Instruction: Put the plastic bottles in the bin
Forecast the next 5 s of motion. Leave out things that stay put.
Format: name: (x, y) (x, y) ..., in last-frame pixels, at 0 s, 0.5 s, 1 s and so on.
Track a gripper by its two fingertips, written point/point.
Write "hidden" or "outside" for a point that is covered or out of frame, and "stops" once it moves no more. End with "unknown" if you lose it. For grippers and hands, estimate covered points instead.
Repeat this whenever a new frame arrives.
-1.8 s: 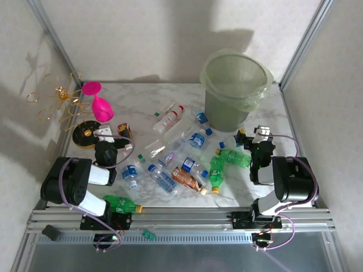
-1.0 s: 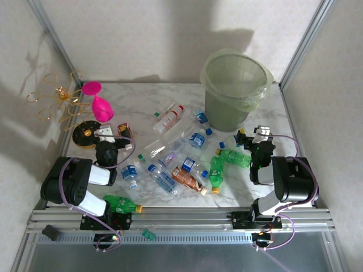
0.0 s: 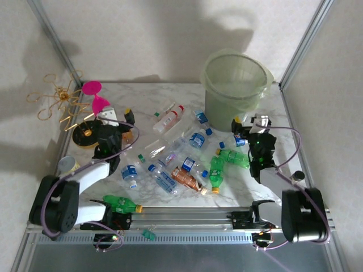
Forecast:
green bottle with yellow cap: (121, 205) (121, 205) (121, 205) (121, 205) (121, 205) (121, 205) (118, 200) (119, 188) (131, 172) (143, 141) (167, 128)
robot's left gripper: (105, 114)/(126, 110) (113, 113)/(135, 109) (104, 157)/(118, 139) (123, 187)/(134, 171) (121, 201)/(132, 183) (122, 210)/(135, 194) (122, 211)/(132, 197) (120, 195)/(127, 187) (129, 180)/(138, 173) (143, 150)/(154, 146) (168, 135)/(178, 139)
robot's right gripper: (237, 117)/(258, 117) (206, 117)/(227, 111) (206, 133)/(226, 134) (197, 150)/(216, 151) (190, 163)/(208, 158) (192, 156)/(211, 150) (194, 154)/(213, 149) (195, 153)/(215, 149) (194, 151)/(214, 146) (193, 129)/(214, 127) (189, 118)/(204, 113)

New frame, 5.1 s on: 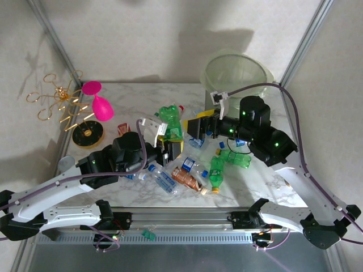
green bottle with yellow cap: (172, 127) (181, 133) (189, 125) (221, 83) (229, 75) (230, 82) (228, 89) hidden hidden hidden hidden
robot's left gripper: (172, 137)/(182, 141) (182, 142)/(189, 149) (178, 138)/(193, 153) (136, 117)/(159, 121) (134, 128)/(159, 132) (136, 135)/(160, 139) (134, 134)/(158, 137) (135, 134)/(159, 138) (133, 134)/(157, 137) (121, 132)/(143, 126) (113, 160)/(128, 145)
robot's right gripper: (184, 123)/(197, 116) (174, 127)/(179, 121) (175, 125)/(179, 122) (219, 71)/(228, 74) (238, 48)/(249, 53) (228, 74)/(238, 77) (223, 85)/(236, 88) (222, 83)/(236, 86) (215, 57)/(234, 59) (188, 96)/(206, 91) (186, 120)/(203, 115)

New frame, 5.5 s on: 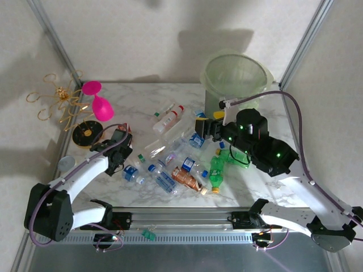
clear bottle with blue label and white cap: (129, 171) (128, 168) (127, 165) (130, 143) (155, 138) (155, 138) (157, 138) (167, 136) (188, 114) (210, 91) (231, 70)
robot's left gripper: (111, 167)/(123, 152) (113, 172)/(123, 159) (114, 168)/(123, 158) (120, 137)/(128, 128) (150, 126)/(155, 123) (153, 124)/(157, 121) (155, 123)/(158, 122) (160, 126)/(163, 126) (152, 120)/(160, 121) (134, 121)/(153, 118) (136, 135)/(156, 136)
robot's right gripper: (196, 120)/(213, 115) (192, 123)/(209, 117) (191, 123)/(207, 118) (181, 123)/(195, 119) (162, 137)/(171, 132) (160, 139)/(164, 133) (159, 137)/(165, 131) (158, 141)/(161, 137) (162, 139)/(166, 136) (200, 94)/(211, 94) (231, 64)/(243, 67)

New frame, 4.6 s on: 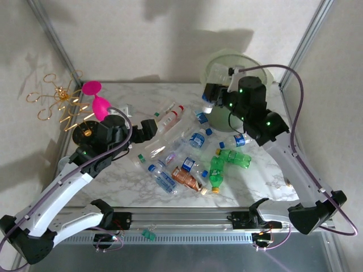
clear bottle with blue label and white cap: (214, 87) (236, 65) hidden hidden hidden hidden hidden hidden hidden hidden hidden
green bottle with yellow cap: (216, 173) (216, 173) (216, 173) (216, 173) (216, 173) (216, 173) (216, 173) (216, 173) (216, 172) (215, 166) (215, 161)
robot's left gripper: (134, 125)/(153, 122) (139, 138)/(159, 139) (142, 139)/(163, 142) (142, 139)/(163, 142) (142, 139)/(162, 142) (136, 136)/(157, 138) (130, 134)/(151, 134) (134, 136)/(155, 135) (134, 139)/(156, 139) stops
robot's right gripper: (207, 86)/(219, 87) (234, 61)/(246, 64) (230, 71)/(241, 73) (224, 89)/(237, 92) (225, 85)/(240, 88) (222, 65)/(239, 69) (206, 106)/(221, 106) (203, 151)/(216, 152) (209, 164)/(223, 167) (211, 169)/(224, 172) (212, 167)/(223, 169)

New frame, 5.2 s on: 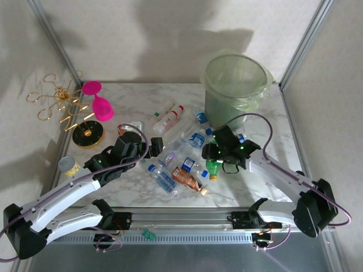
green bottle with yellow cap: (214, 159) (226, 116) (238, 74) (239, 62) (233, 75) hidden hidden hidden hidden hidden hidden
robot's left gripper: (138, 139)/(159, 139) (144, 130)/(164, 132) (140, 128)/(160, 130) (141, 134)/(161, 138) (141, 135)/(162, 138) (141, 135)/(161, 138) (141, 134)/(161, 138) (141, 134)/(161, 138) (144, 120)/(163, 121) (146, 126)/(163, 124) (146, 129)/(164, 126)
robot's right gripper: (206, 154)/(217, 156) (201, 111)/(213, 111) (230, 61)/(241, 65) (238, 51)/(249, 55) (229, 69)/(239, 73) (224, 89)/(233, 92) (222, 90)/(234, 94) (227, 71)/(241, 77) (229, 75)/(244, 79) (233, 114)/(248, 116) (229, 136)/(243, 141)

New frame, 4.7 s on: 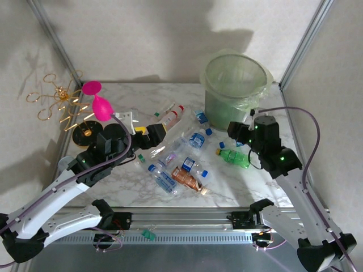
green bottle with yellow cap: (235, 158) (235, 158) (235, 158) (235, 158) (235, 159) (237, 160) (238, 150) (239, 126) (239, 101) (245, 70) (234, 76)
robot's left gripper: (146, 128)/(163, 125) (145, 133)/(162, 130) (144, 134)/(162, 130) (144, 134)/(162, 130) (143, 134)/(160, 130) (140, 134)/(158, 131) (140, 134)/(158, 131) (145, 131)/(163, 129) (142, 125)/(160, 125) (139, 124)/(157, 124) (137, 124)/(156, 124)
robot's right gripper: (232, 125)/(246, 127) (228, 135)/(239, 142) (230, 142)/(238, 154) (231, 150)/(237, 166) (235, 150)/(240, 165) (236, 155)/(240, 166) (239, 148)/(243, 158) (232, 132)/(239, 139) (233, 93)/(243, 98) (243, 59)/(252, 65) (230, 65)/(238, 71)

